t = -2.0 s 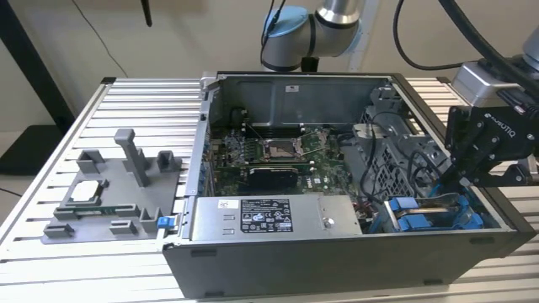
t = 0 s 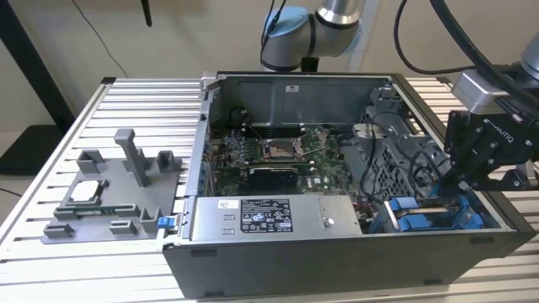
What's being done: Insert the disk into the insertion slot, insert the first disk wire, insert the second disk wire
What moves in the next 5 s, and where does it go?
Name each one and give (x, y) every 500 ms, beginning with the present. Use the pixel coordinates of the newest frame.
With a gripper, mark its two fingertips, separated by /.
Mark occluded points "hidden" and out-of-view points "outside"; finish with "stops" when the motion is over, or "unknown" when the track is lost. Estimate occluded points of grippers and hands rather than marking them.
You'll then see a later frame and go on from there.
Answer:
gripper: (449, 191)/(449, 191) (448, 193)/(448, 193) (448, 194)/(448, 194) (447, 195)/(447, 195) (447, 196)/(447, 196) (446, 195)/(446, 195) (444, 196)/(444, 196) (433, 168)/(467, 219) (435, 166)/(469, 217) (436, 164)/(471, 215) (438, 160)/(474, 212)

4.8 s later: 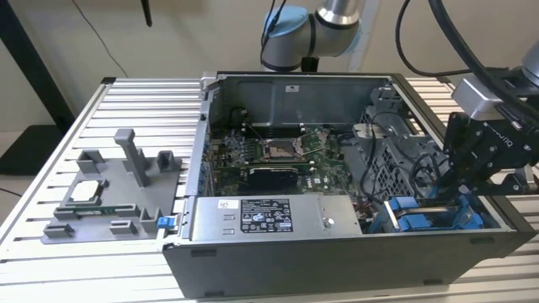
gripper: (438, 162)/(473, 213) (440, 159)/(476, 210) (442, 156)/(479, 207) (447, 154)/(485, 205) (450, 152)/(489, 203) (450, 149)/(489, 200) (449, 147)/(487, 196) (448, 145)/(485, 194) (448, 144)/(486, 193) (451, 143)/(488, 192) (453, 141)/(489, 190)

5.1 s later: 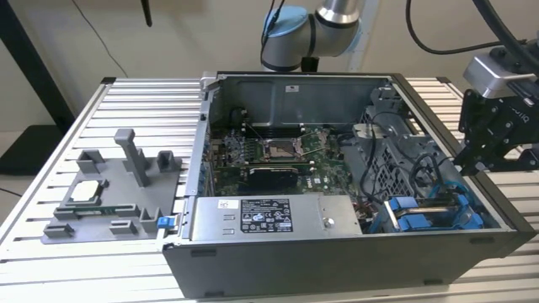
black disk power cable: (435, 171) (435, 170) (435, 169) (435, 167) (434, 166) (432, 165) (428, 164) (424, 164) (420, 164) (418, 164) (417, 167)
gripper: (453, 141)/(489, 190) (465, 169)/(465, 169) (464, 169)/(464, 169) (465, 166)/(465, 166) (465, 163)/(465, 163) (460, 162)/(460, 162) (453, 162)/(453, 162) (447, 162)/(447, 162) (440, 162)/(440, 162) (435, 164)/(435, 164) (435, 169)/(435, 169)

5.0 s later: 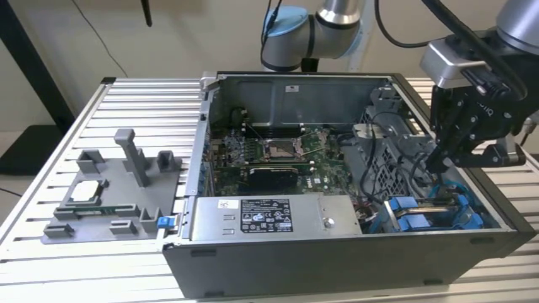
black disk power cable: (417, 167) (416, 168) (415, 170) (414, 172) (413, 173) (412, 174) stops
gripper: (435, 169)/(435, 169) (435, 174)/(435, 174) (432, 177)/(432, 177) (429, 180)/(429, 180) (427, 183)/(427, 183) (428, 185)/(428, 185) (429, 188)/(429, 188) (430, 190)/(430, 190) (431, 192)/(431, 192) stops

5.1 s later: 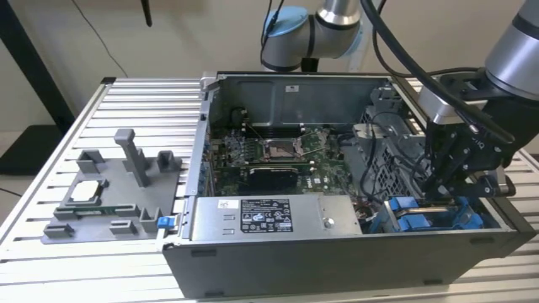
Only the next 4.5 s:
gripper: (431, 195)/(431, 195) (430, 195)/(430, 195) (430, 194)/(430, 194) (432, 195)/(432, 195) (431, 195)/(431, 195) (431, 197)/(431, 197) (426, 187)/(438, 206) (422, 166)/(453, 217) (427, 157)/(460, 209) (433, 148)/(468, 199)

